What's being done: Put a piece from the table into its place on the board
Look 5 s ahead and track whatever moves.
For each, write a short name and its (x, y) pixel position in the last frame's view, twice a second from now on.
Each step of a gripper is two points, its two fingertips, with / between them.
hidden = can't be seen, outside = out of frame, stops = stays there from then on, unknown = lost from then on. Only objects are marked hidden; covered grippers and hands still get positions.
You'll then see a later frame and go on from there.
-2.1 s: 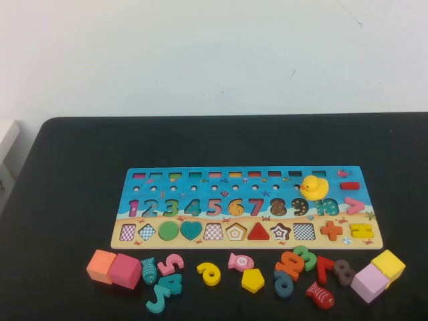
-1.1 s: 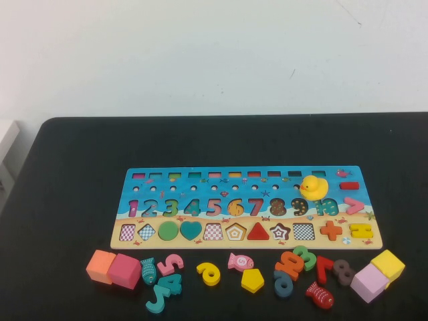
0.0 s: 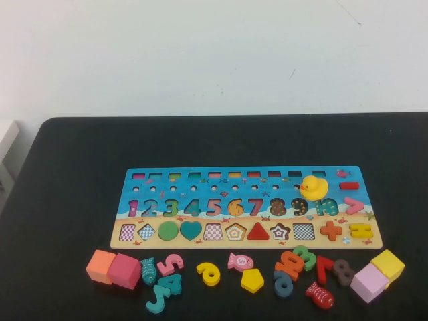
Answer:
yellow pentagon piece: (253, 280) (253, 280) (253, 280) (253, 280) hidden (253, 280) (253, 280) (249, 264) (245, 243) (239, 230) (234, 227)
robot's right gripper: outside outside (364, 260)/(365, 259) (284, 275)/(285, 274) (236, 299)/(268, 281) (219, 288)/(252, 272) (234, 287)/(267, 274) (242, 291)/(264, 281) (231, 246)/(253, 234) (227, 238)/(248, 230) (221, 232)/(242, 225)

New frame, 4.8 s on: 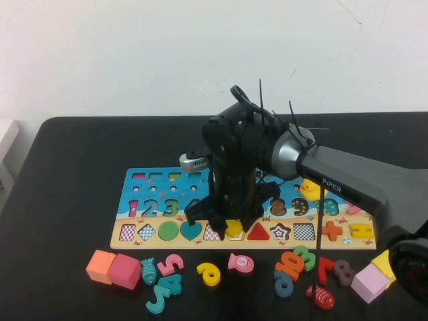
robot's right gripper: (222, 234)/(242, 227) (223, 232)/(244, 225) (227, 237)/(248, 231) (223, 237)/(248, 230) (216, 220)/(240, 212) (212, 228)/(213, 228) (225, 233)/(226, 232) (224, 231)/(225, 231) (232, 207)/(233, 206) (245, 211)/(246, 210) (243, 215)/(244, 214)

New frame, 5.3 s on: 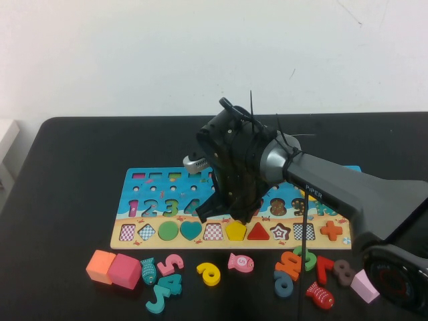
robot's right gripper: (244, 219)/(245, 218) (242, 214)/(243, 214) (228, 118)/(229, 117) (230, 120)/(232, 119) (350, 188)/(352, 186) outside outside outside outside outside outside

